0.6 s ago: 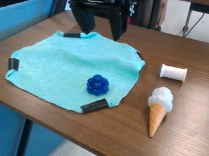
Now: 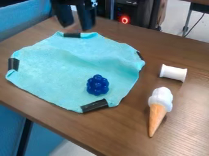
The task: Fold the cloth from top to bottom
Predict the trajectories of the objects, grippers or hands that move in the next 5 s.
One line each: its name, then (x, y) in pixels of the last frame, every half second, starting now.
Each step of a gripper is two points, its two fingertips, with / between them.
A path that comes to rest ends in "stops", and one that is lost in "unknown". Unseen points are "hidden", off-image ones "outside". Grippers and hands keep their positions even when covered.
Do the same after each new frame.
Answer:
black robot gripper: (66, 27)/(86, 31) (69, 25)/(82, 30) (72, 23)/(78, 28) (75, 27)/(79, 32) (72, 31)/(76, 37) (72, 33)/(76, 40) (73, 35)/(76, 41) (74, 33)/(77, 40) (76, 32)/(78, 38) (76, 32)/(79, 37) (75, 34)/(83, 37)

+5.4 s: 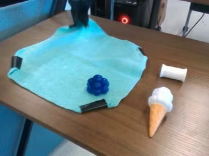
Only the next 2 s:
turquoise cloth with black taped corners: (78, 66) (79, 67) (80, 69) (82, 74) (84, 79)
black robot gripper: (79, 26)/(86, 27) (77, 30)/(84, 33) (80, 40)/(88, 44) (91, 58)/(100, 63) (101, 77)/(112, 83)

